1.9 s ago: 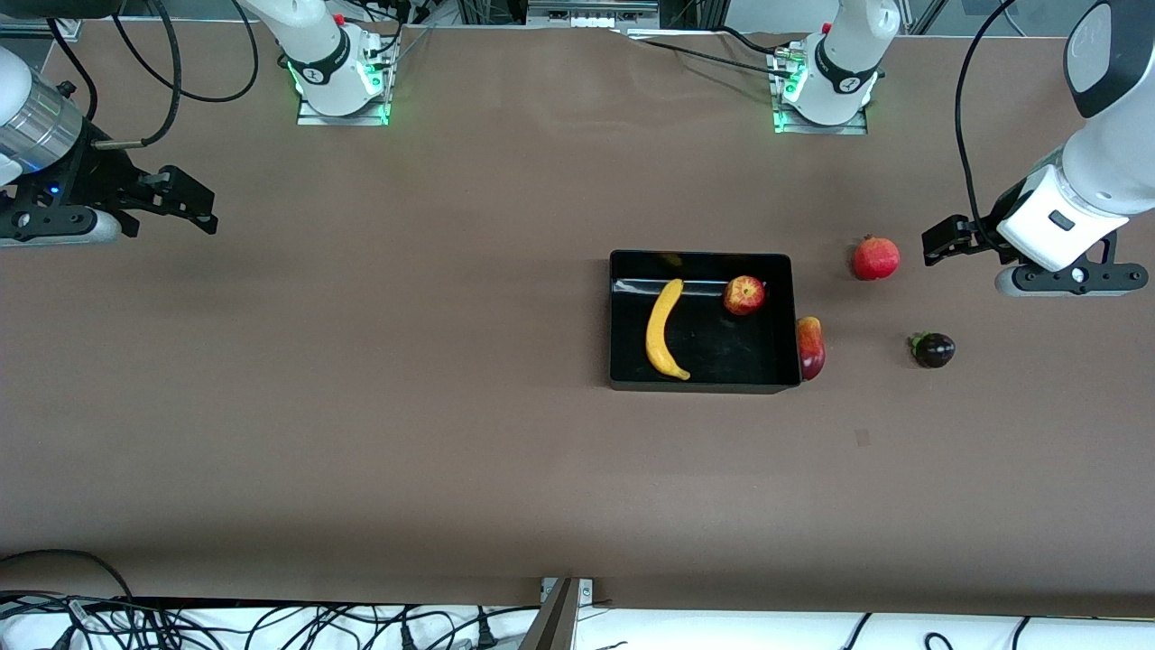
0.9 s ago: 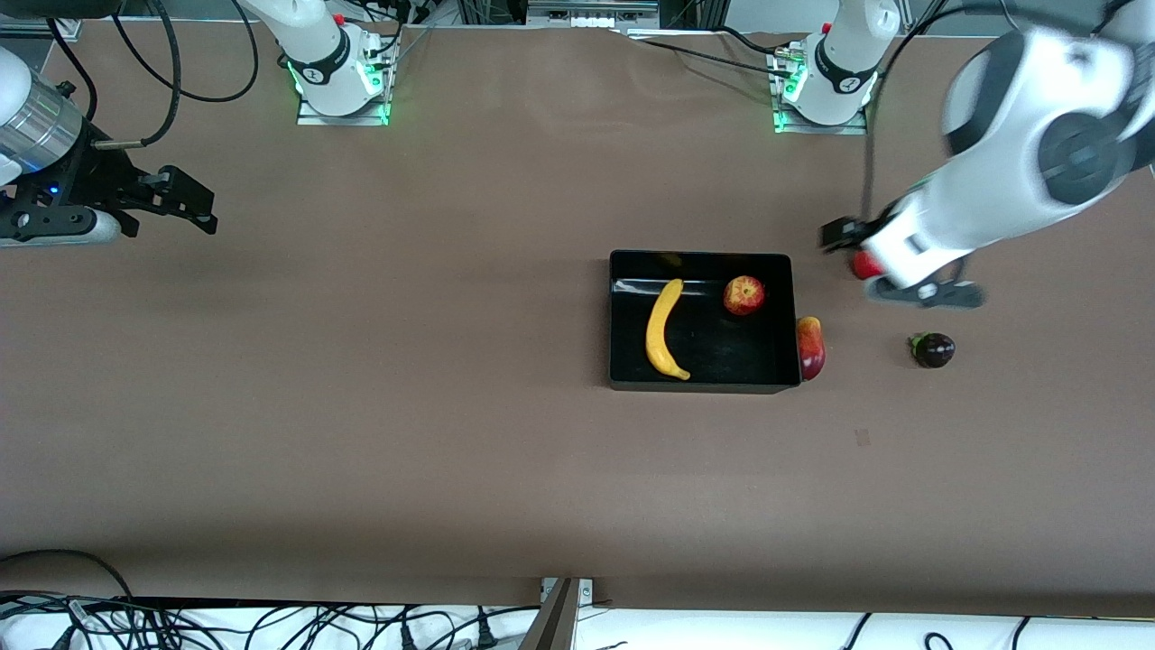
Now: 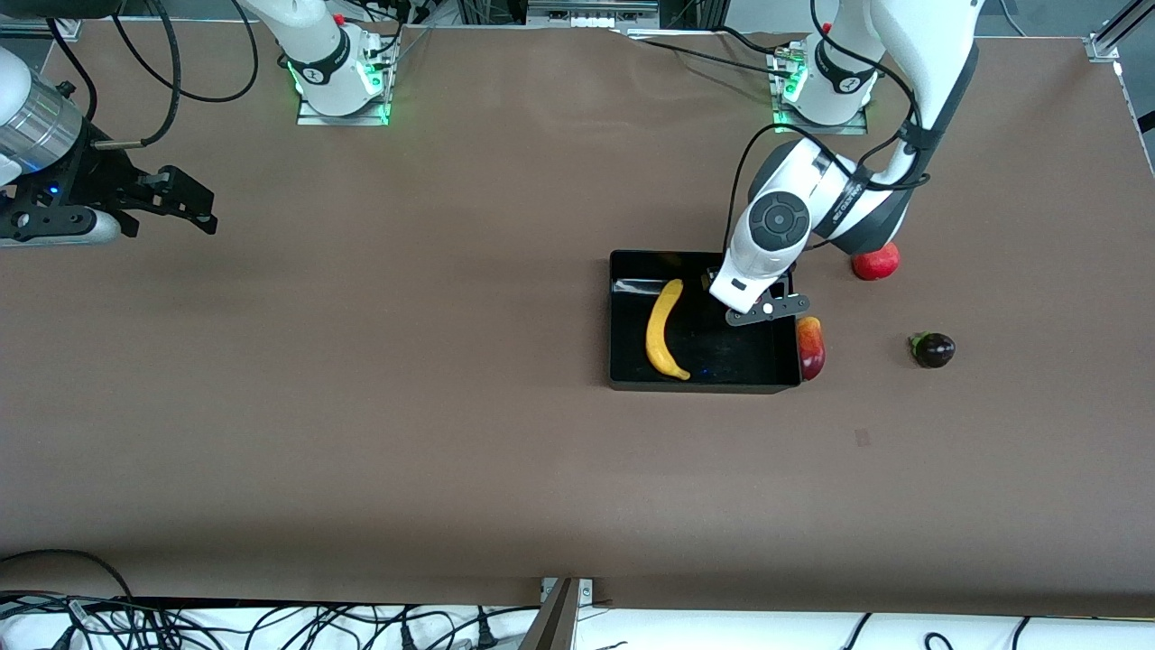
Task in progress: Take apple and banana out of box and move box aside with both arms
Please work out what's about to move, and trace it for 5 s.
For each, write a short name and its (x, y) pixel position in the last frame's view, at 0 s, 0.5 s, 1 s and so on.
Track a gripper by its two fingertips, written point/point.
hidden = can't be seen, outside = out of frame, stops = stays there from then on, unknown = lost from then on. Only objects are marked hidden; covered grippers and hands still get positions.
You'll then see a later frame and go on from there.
robot's left gripper: (718, 285)/(766, 274) (718, 289)/(764, 278) (718, 299)/(764, 291) (726, 299)/(757, 293) (793, 292)/(831, 287) (851, 293)/(886, 300) (816, 276)/(848, 284) (823, 285)/(872, 295) (756, 272)/(812, 278) (655, 294)/(704, 296) (639, 293)/(685, 295)

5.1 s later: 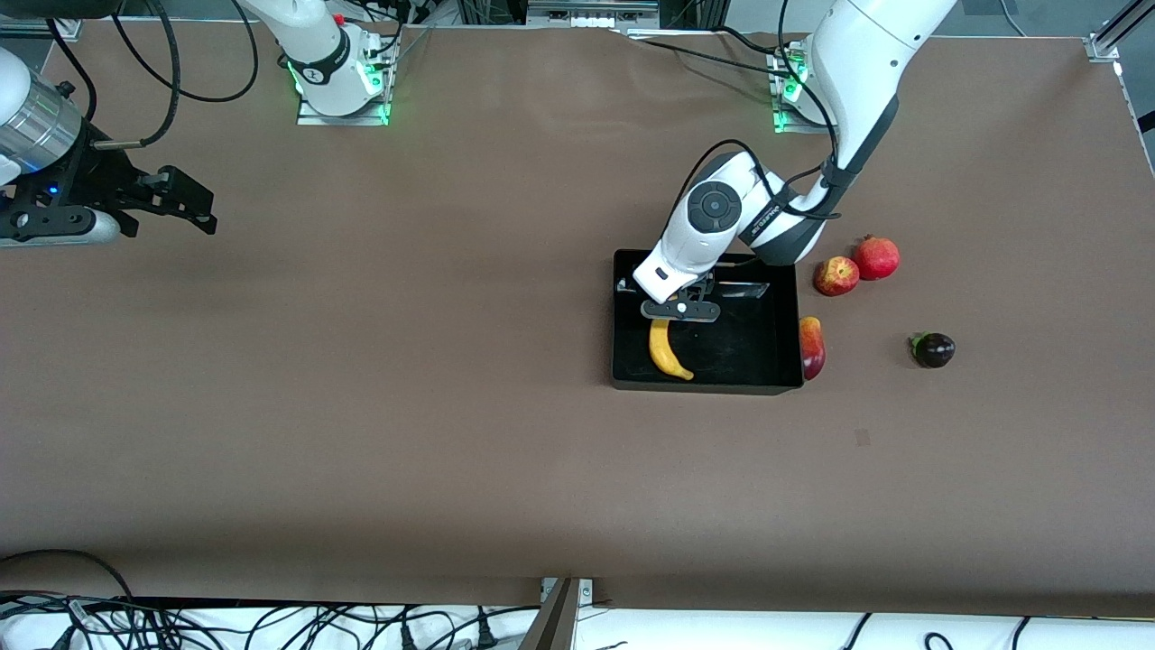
yellow banana: (664, 330) (667, 330) (674, 328) (697, 341) (783, 372) (825, 375) (858, 372) stops
black rectangular box: (706, 321) (706, 321) (706, 321) (706, 321) (706, 321) (706, 321) (706, 321) (706, 321) (706, 321) (703, 322) (627, 347)
robot's left gripper: (639, 292)/(684, 295) (638, 293)/(682, 296) (649, 296)/(667, 298) (662, 303)/(681, 304) (744, 307)/(766, 311) (857, 326)/(876, 335) (845, 333)/(862, 341) (848, 331)/(885, 347) (865, 298)/(921, 314) (923, 255)/(991, 265) (924, 243)/(993, 251)
robot's right gripper: (142, 231)/(213, 228) (141, 231)/(213, 228) (141, 231)/(212, 229) (145, 240)/(216, 238) (167, 251)/(236, 248) (324, 270)/(382, 255) (504, 277)/(559, 273) (589, 271)/(639, 272) (601, 285)/(641, 286) (611, 300)/(615, 301) (537, 326)/(540, 326)

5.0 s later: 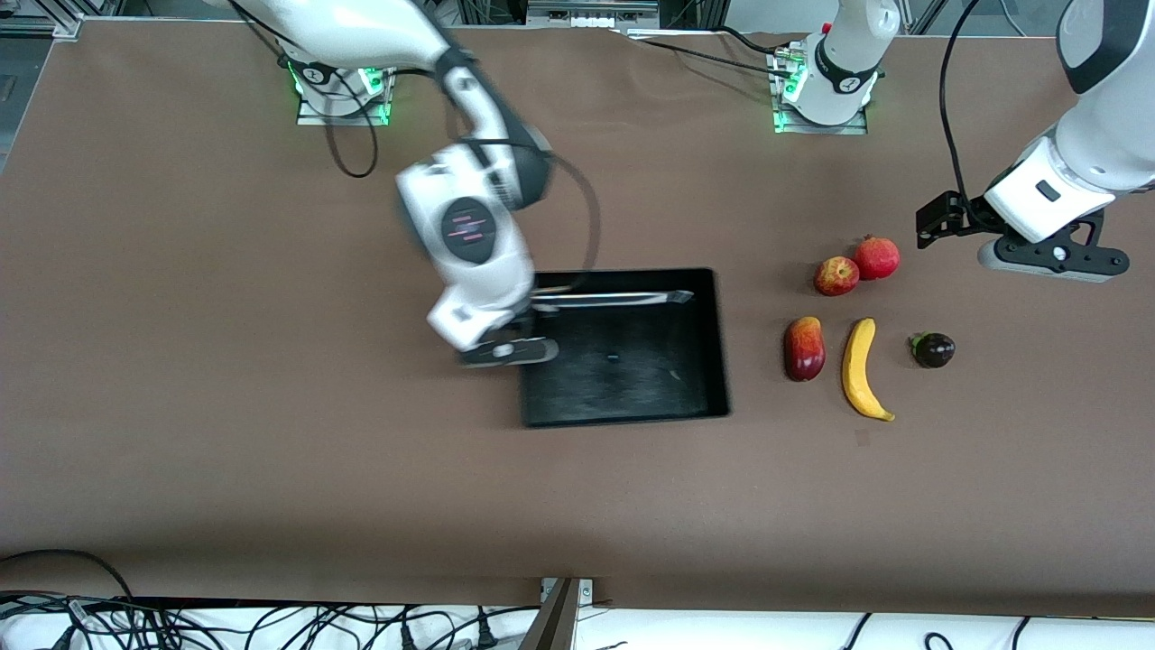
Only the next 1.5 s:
black rectangular box: (623, 348) (449, 347) (414, 333) (380, 318)
robot's right gripper: (527, 327)/(529, 327) (335, 340)/(337, 339) (271, 307)/(273, 307) (263, 312)/(284, 308)

